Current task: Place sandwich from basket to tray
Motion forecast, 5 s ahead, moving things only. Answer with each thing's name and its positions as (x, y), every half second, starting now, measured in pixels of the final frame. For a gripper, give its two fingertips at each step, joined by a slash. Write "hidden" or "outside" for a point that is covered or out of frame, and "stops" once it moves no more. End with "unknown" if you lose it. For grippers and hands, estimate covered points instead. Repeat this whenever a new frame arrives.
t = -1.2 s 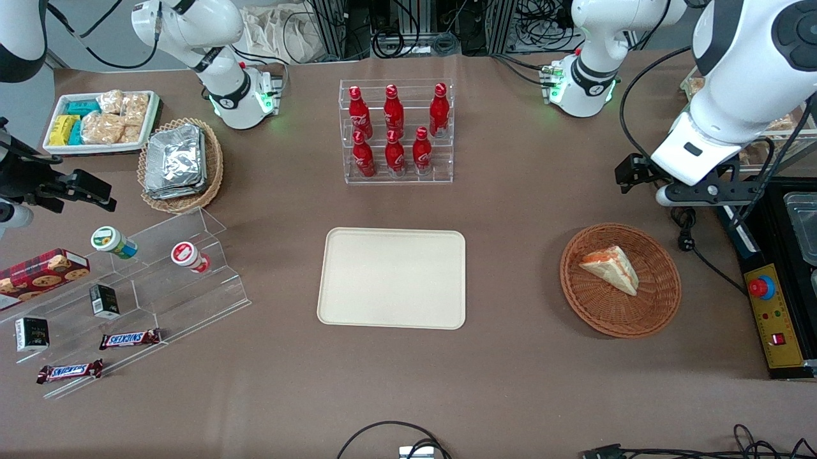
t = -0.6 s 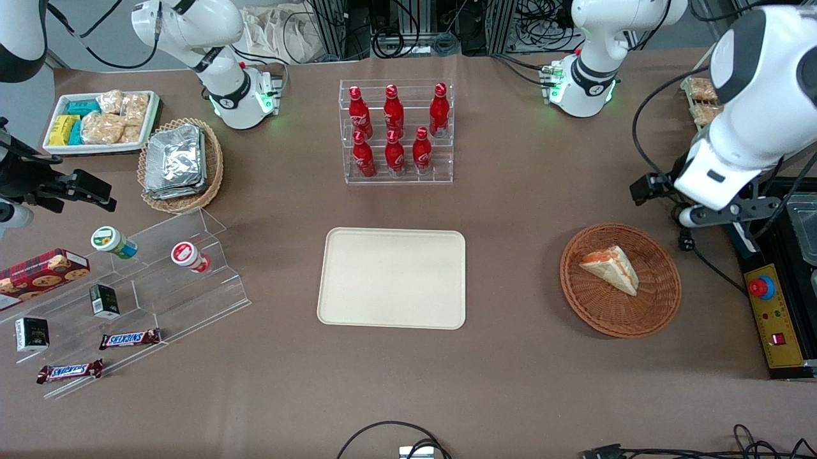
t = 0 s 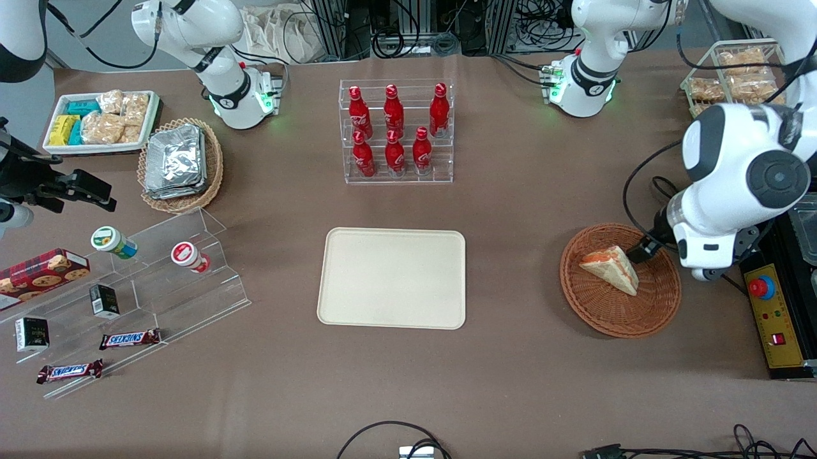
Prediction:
triangular sandwich: (611, 269) (611, 269) (611, 269) (608, 261) (601, 240) (594, 219) (551, 210) (491, 212) (459, 246) (444, 267) (445, 268)
gripper: (632, 252)/(661, 224) (617, 270)/(634, 239) (606, 274)/(622, 244) (608, 267)/(614, 255) (628, 257)/(633, 251) (608, 211)/(616, 207) (558, 175)/(567, 173) (489, 185)/(497, 184) (450, 231)/(457, 231) (442, 251)/(448, 251) (435, 257)/(454, 254)

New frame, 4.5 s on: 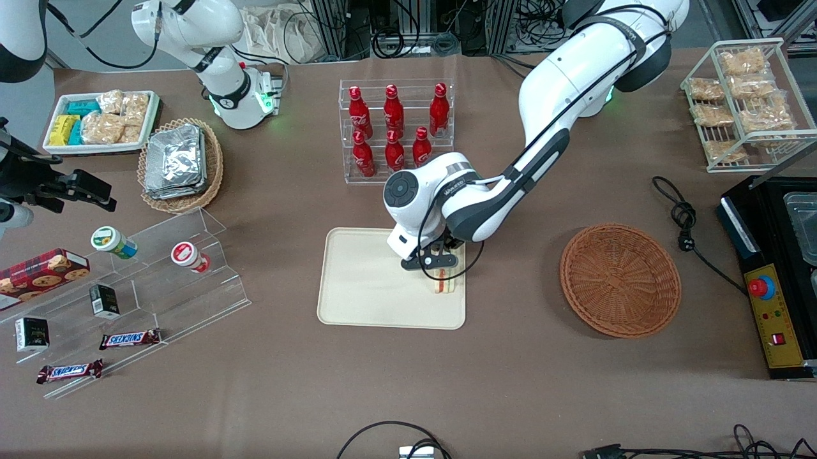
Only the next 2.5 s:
gripper: (442, 252)/(448, 252) (434, 257)/(455, 254) (431, 258)/(466, 248) (501, 248)/(543, 240) (599, 226)/(644, 218) (619, 209)/(667, 203)

